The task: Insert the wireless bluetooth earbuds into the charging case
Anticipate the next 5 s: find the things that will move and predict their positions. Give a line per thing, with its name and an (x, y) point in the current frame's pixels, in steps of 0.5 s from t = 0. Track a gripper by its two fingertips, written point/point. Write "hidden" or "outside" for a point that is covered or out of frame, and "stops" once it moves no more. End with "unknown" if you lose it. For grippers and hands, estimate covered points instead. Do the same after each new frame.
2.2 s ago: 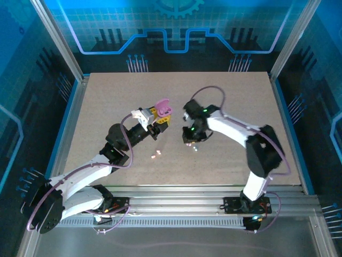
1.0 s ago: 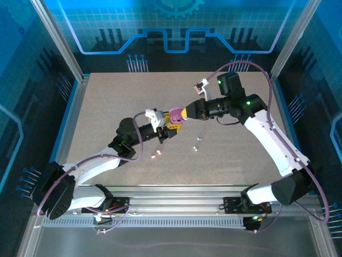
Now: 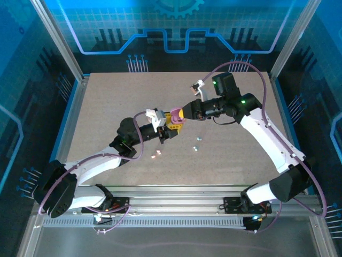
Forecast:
purple charging case: (178, 116) (178, 116) (178, 116) (178, 116) (179, 118) (180, 119) (179, 119) (178, 118) (189, 115) (203, 116) (210, 118)
robot's left gripper: (179, 117)/(182, 124) (179, 117)/(182, 124) (179, 118)/(182, 124) (179, 117)/(182, 124) (181, 119)/(184, 126) (180, 118)/(183, 125) (180, 116)/(183, 123) (180, 115)/(183, 123) (175, 113)/(183, 128) (164, 103)/(179, 116) (159, 107)/(175, 117)
robot's right gripper: (180, 115)/(182, 116) (180, 115)/(184, 115) (180, 114)/(185, 115) (188, 108)/(194, 109) (181, 102)/(188, 106) (181, 110)/(187, 114) (181, 117)/(183, 121) (180, 117)/(182, 119) (186, 113)/(188, 115) (210, 119)/(213, 122) (210, 115)/(212, 117)

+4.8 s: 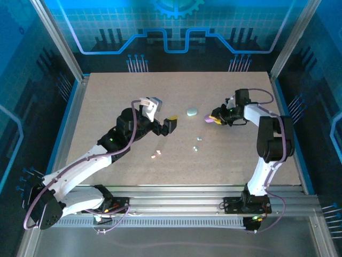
mint green charging case: (192, 112) (192, 112) (192, 112) (191, 112) (191, 113) (190, 114) (188, 116) (187, 118) (187, 116) (187, 112) (188, 106)
robot's left gripper: (159, 106)/(176, 117) (158, 109)/(175, 120) (158, 111)/(175, 121) (155, 110)/(172, 119) (153, 110)/(170, 119) (152, 111)/(169, 119) (154, 115)/(170, 119) (152, 114)/(169, 118) (151, 114)/(168, 118) (148, 113)/(164, 114) (153, 109)/(164, 109)
robot's right gripper: (211, 117)/(213, 119) (209, 116)/(213, 119) (211, 116)/(217, 121) (205, 101)/(212, 105) (190, 104)/(197, 106) (187, 108)/(193, 110) (183, 114)/(190, 115) (183, 120)/(192, 116) (182, 121)/(189, 116) (185, 123)/(190, 119) (187, 106)/(191, 100)

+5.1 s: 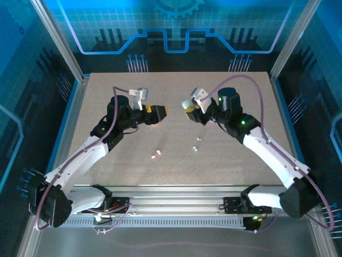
mint green charging case: (189, 104) (191, 110) (190, 112) (190, 112) (189, 109) (188, 108) (188, 108) (188, 110) (186, 112) (182, 120) (182, 126)
robot's left gripper: (158, 108)/(167, 108) (179, 109)/(185, 112) (185, 110)/(189, 112) (185, 111)/(188, 111) (186, 107)/(188, 106) (186, 107)/(188, 106) (186, 107)/(188, 106) (186, 106)/(188, 106) (183, 110)/(187, 113) (180, 121)/(182, 133) (178, 122)/(180, 132)
robot's right gripper: (187, 110)/(191, 103) (189, 115)/(194, 108) (185, 117)/(190, 109) (186, 121)/(192, 110) (189, 116)/(196, 105) (187, 115)/(193, 105) (186, 114)/(192, 104) (187, 114)/(192, 105) (186, 118)/(189, 110) (184, 129)/(184, 121) (185, 132)/(184, 125)

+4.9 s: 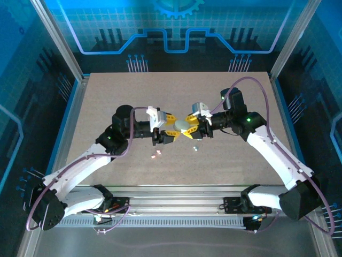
robot's right gripper: (185, 132)/(184, 125) (184, 130)/(184, 123) (184, 130)/(184, 123) (184, 130)/(184, 123) (184, 131)/(184, 123) (184, 132)/(184, 121) (185, 131)/(185, 120) (186, 130)/(186, 119) (186, 127)/(187, 117) (187, 118)/(189, 109) (184, 122)/(184, 115)

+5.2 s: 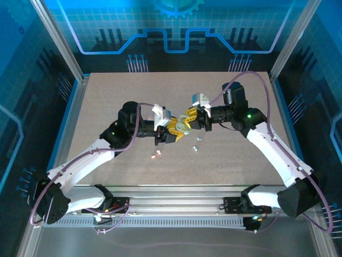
mint green charging case: (183, 125) (184, 125) (184, 124) (184, 123) (184, 123) (184, 123) (184, 123) (183, 122) (183, 122) (182, 120) (179, 117)
robot's left gripper: (182, 126)/(183, 133) (183, 125)/(184, 134) (184, 124)/(186, 135) (184, 125)/(186, 133) (185, 125)/(186, 133) (185, 124)/(186, 133) (185, 124)/(186, 133) (185, 125)/(186, 132) (185, 123)/(186, 130) (181, 121)/(184, 128) (179, 118)/(182, 125)
robot's right gripper: (184, 121)/(184, 117) (184, 120)/(184, 118) (184, 118)/(184, 116) (184, 118)/(185, 116) (185, 118)/(185, 116) (184, 118)/(185, 116) (184, 118)/(185, 116) (184, 118)/(185, 116) (187, 116)/(191, 106) (208, 105)/(216, 101) (203, 139)/(208, 140)

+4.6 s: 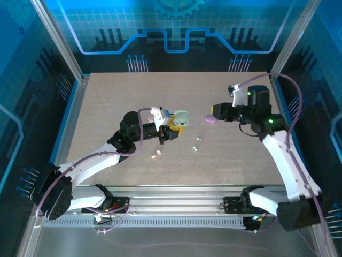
mint green charging case: (181, 119) (178, 117) (177, 115) (176, 116) (176, 116) (176, 116) (173, 114) (164, 109) (165, 111) (169, 114) (171, 115)
mint green earbud: (199, 139) (199, 139) (199, 139) (199, 139) (199, 139) (198, 139) (195, 134) (186, 122) (182, 115) (179, 114) (176, 115)
robot's left gripper: (181, 120)/(184, 127) (179, 118)/(182, 125) (177, 116)/(180, 123) (177, 117)/(180, 124) (177, 117)/(180, 124) (177, 117)/(180, 124) (172, 115)/(175, 122) (160, 108)/(164, 114) (165, 113)/(169, 119) (170, 116)/(174, 123) (172, 116)/(175, 122)
robot's right gripper: (212, 109)/(218, 109) (202, 139)/(206, 140) (196, 135)/(201, 134) (196, 138)/(201, 137) (196, 139)/(200, 138) (197, 139)/(200, 138) (193, 133)/(195, 133) (182, 115)/(183, 116) (182, 111)/(182, 112) (177, 112)/(177, 113) (175, 113)/(176, 113)

